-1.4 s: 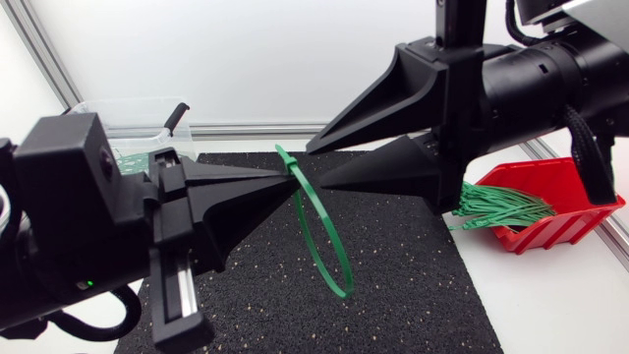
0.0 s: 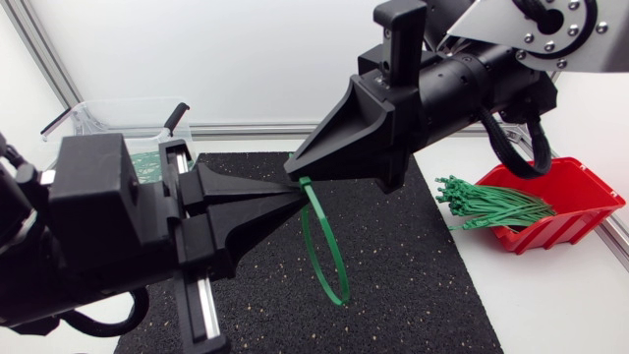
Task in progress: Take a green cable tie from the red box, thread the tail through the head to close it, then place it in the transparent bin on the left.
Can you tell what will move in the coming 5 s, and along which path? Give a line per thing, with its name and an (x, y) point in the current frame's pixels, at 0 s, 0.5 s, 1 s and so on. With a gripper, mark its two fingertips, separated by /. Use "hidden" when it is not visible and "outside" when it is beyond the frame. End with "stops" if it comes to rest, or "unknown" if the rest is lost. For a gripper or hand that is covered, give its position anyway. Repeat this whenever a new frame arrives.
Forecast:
green cable tie: (322, 238) (323, 238) (318, 235) (283, 211) (199, 141) (123, 92) (120, 159) (126, 169) stops
robot's left gripper: (312, 199)/(312, 200) (313, 198)/(313, 198) (319, 213)/(319, 214) (278, 193)/(278, 193) (179, 122)/(179, 122) (104, 71)/(104, 71) (112, 123)/(142, 124) (78, 119)/(126, 119) (64, 152)/(119, 152) (54, 183)/(110, 179) (63, 202)/(117, 199)
robot's right gripper: (280, 170)/(283, 177) (280, 165)/(280, 166) (276, 163)/(276, 163) (291, 147)/(310, 184) (351, 164)/(384, 165) (373, 173)/(411, 163) (404, 179)/(442, 166) (464, 178)/(508, 167) (500, 194)/(557, 180) (504, 202)/(564, 193) (494, 212)/(552, 208)

